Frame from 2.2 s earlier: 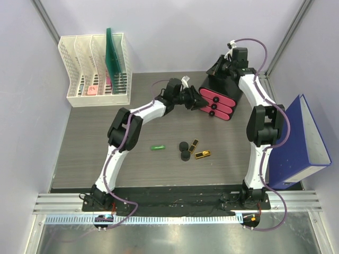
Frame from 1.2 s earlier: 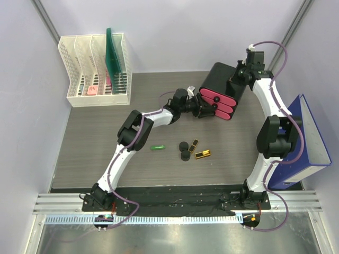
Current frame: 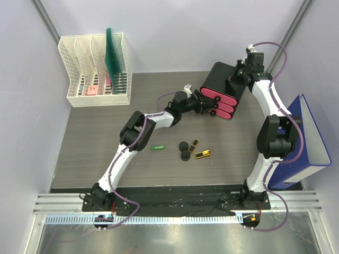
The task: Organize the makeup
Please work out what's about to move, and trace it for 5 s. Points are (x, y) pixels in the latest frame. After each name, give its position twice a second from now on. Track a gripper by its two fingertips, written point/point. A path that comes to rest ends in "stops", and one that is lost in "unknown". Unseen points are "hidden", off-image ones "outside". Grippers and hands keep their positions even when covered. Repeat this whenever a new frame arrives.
pink drawer with black knob: (220, 98) (220, 99) (217, 101) (212, 101) (208, 106) stops
robot's left gripper: (215, 106)/(216, 102) (215, 106)/(216, 103) (212, 108)/(212, 105) (205, 105)/(206, 102) (200, 113)/(201, 110) (197, 119)/(200, 113) (192, 114)/(199, 110) (174, 135)/(186, 139) (174, 139)/(186, 147) (179, 142)/(189, 149) (183, 143)/(188, 147)

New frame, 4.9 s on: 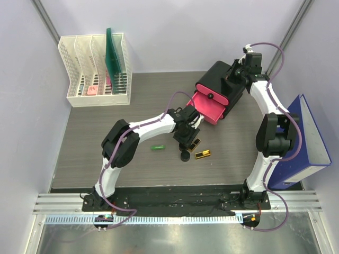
round black jar: (183, 146) (181, 144) (187, 124) (193, 107) (198, 104) (200, 104) (198, 106) stops
robot's left gripper: (183, 144)/(188, 147) (180, 141)/(186, 145) (186, 121)/(192, 124) (191, 104)/(198, 106) (198, 100)/(205, 101) (199, 101)/(205, 102) (197, 102)/(205, 103) (198, 97)/(208, 99) (189, 103)/(201, 108) (182, 143)/(193, 152) (182, 149)/(191, 158)

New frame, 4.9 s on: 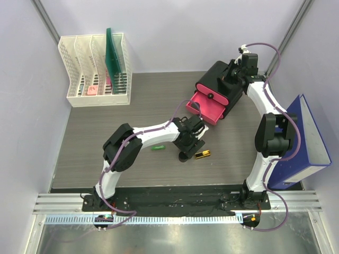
pink drawer with black knob: (206, 108) (206, 108) (206, 108) (206, 108) (206, 108) (205, 108) (205, 108) (205, 108) (205, 108) (206, 107) (211, 101)
round black jar: (183, 157) (182, 156) (181, 155) (204, 123) (207, 111) (210, 110) (210, 114) (210, 115) (210, 115) (210, 115) hidden
robot's left gripper: (182, 149)/(191, 158) (177, 151)/(187, 160) (179, 153)/(184, 159) (202, 119)/(209, 123) (205, 108)/(212, 111) (208, 109)/(215, 111) (206, 107)/(219, 110) (210, 103)/(210, 103) (185, 124)/(185, 124) (199, 117)/(199, 117) (205, 105)/(205, 105)

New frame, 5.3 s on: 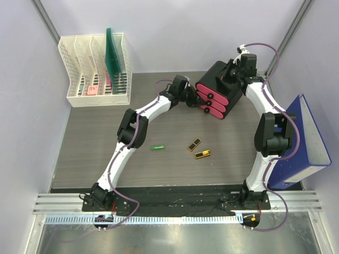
robot's left gripper: (207, 104)/(207, 104) (199, 113)/(206, 107) (205, 112)/(209, 106) (204, 118)/(206, 113) (206, 113)/(208, 109) (207, 111)/(207, 110) (197, 123)/(197, 123) (200, 118)/(202, 113) (205, 113)/(207, 108) stops

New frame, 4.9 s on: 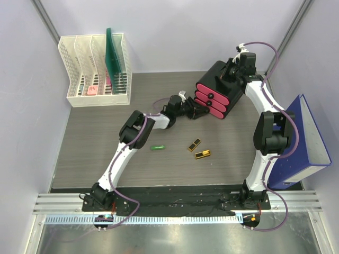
pink drawer with black knob: (212, 104) (209, 107) (206, 112) (204, 115) stops
green lip balm tube: (158, 148) (158, 148) (158, 148) (158, 148) (158, 148) (158, 148) (161, 144) (176, 124) (197, 109) (205, 120) (206, 124)
robot's left gripper: (206, 112)/(207, 109) (203, 115)/(205, 112) (198, 123)/(200, 120) (194, 123)/(200, 119) (175, 119)/(186, 121) (146, 141)/(157, 147) (154, 147)/(158, 149) (174, 128)/(175, 129) (198, 111)/(198, 111) (193, 113)/(203, 115) (191, 125)/(200, 130)

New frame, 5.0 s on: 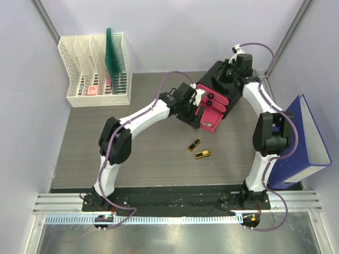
black and gold lipstick: (194, 145) (194, 145) (193, 143) hidden hidden hidden hidden (197, 114) (197, 114) (197, 114) hidden
robot's left gripper: (190, 123)/(200, 128) (188, 144)/(196, 151) (193, 144)/(193, 145) (198, 122)/(200, 123) (196, 106)/(198, 107) (192, 111)/(201, 112) (190, 118)/(202, 123) (201, 146)/(208, 158) (203, 153)/(203, 154) (205, 135)/(206, 137) (197, 105)/(199, 106)

